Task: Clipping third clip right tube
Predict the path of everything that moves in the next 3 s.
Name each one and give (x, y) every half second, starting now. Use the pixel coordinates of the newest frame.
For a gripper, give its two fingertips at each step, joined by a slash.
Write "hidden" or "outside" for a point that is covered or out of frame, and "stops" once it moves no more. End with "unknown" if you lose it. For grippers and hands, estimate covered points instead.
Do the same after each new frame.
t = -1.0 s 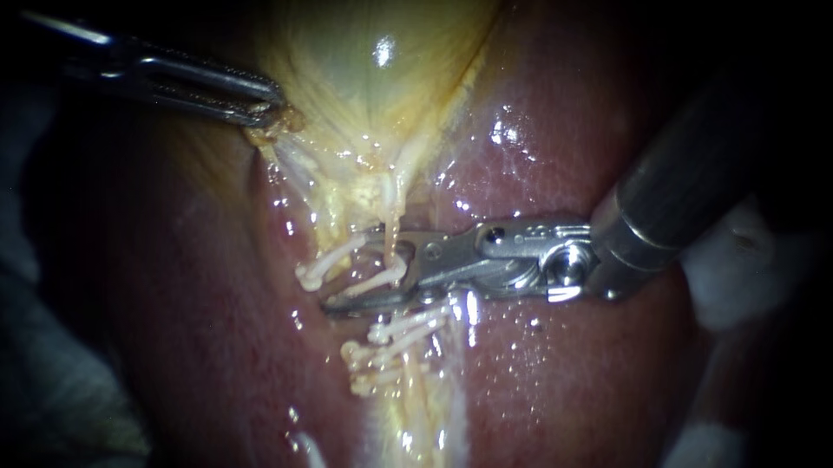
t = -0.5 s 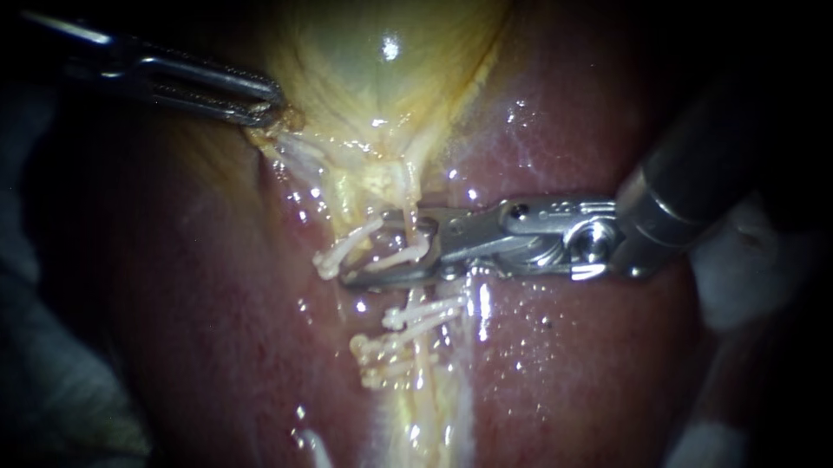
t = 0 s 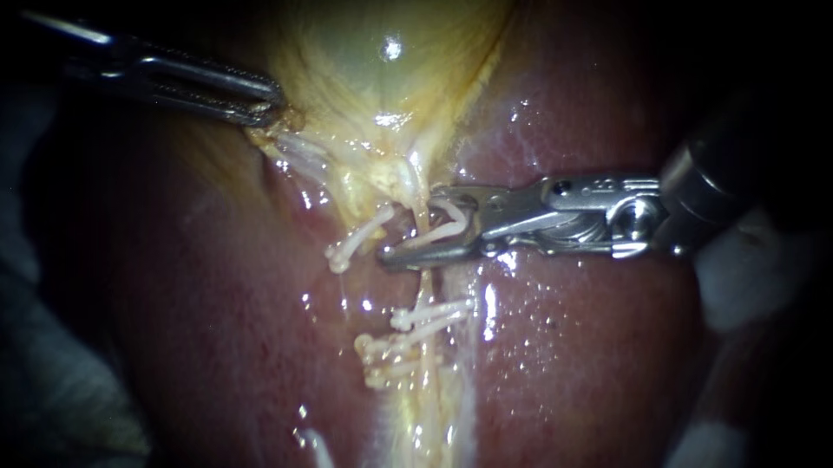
white surgical clip: (435, 226) (438, 237) (442, 249) (445, 260) (428, 252) (410, 247) (405, 221)
right gripper: (379, 256)/(427, 192) (384, 267)/(420, 210) (390, 278)/(412, 227) (396, 289)/(405, 244) (380, 278)/(384, 244) (364, 270)/(366, 237) (357, 244)/(358, 212)

